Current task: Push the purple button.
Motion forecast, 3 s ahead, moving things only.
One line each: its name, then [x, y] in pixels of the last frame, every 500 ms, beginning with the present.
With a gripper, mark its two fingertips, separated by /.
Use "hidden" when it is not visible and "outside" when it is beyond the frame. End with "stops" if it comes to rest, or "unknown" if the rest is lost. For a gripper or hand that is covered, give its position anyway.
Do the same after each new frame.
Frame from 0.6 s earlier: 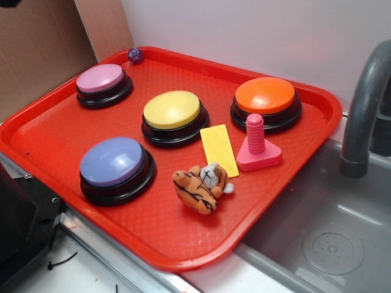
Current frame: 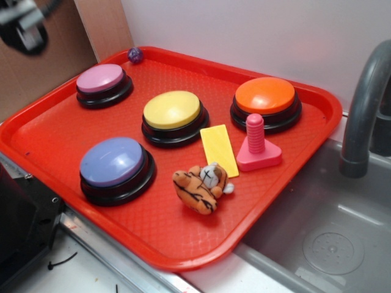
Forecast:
robot's right gripper: [2, 23]/[28, 38] [90, 136]/[110, 173] [121, 149]/[141, 181] [117, 147]/[137, 176] [84, 141]/[105, 171] [64, 120]/[87, 147] [54, 107]/[79, 131]

